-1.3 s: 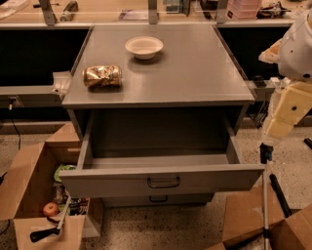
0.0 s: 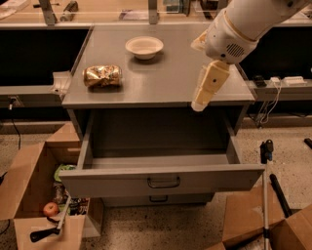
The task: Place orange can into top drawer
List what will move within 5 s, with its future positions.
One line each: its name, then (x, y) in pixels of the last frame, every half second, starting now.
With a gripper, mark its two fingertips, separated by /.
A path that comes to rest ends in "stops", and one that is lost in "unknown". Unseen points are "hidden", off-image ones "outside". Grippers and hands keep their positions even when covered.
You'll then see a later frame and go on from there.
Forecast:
orange can: (102, 77) (102, 77) (102, 77) (102, 77) (102, 77) (102, 77) (97, 78) (94, 78) (93, 78) (94, 92) (94, 98)
robot gripper: (197, 107)/(198, 91) (185, 100)/(185, 85) (157, 86)/(158, 72) (136, 83)/(137, 70) (116, 87)/(118, 73) (106, 93)/(108, 76) (100, 95)/(100, 77) (100, 92)/(100, 77) (102, 91)/(101, 76) (104, 105)/(103, 90) (104, 111)/(103, 96)

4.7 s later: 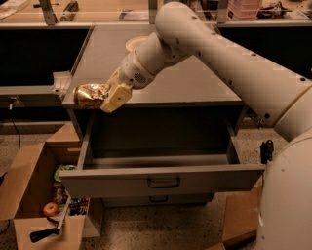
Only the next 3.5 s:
orange can: (95, 97) (95, 105) (97, 125) (107, 146) (119, 154) (127, 148) (129, 146) (130, 145)
robot gripper: (105, 109)/(104, 94) (105, 118)/(104, 103) (106, 139)/(106, 124) (114, 161)/(114, 146) (124, 169)/(125, 154) (132, 162)/(133, 148) (134, 160)/(135, 146) (135, 159)/(136, 145)

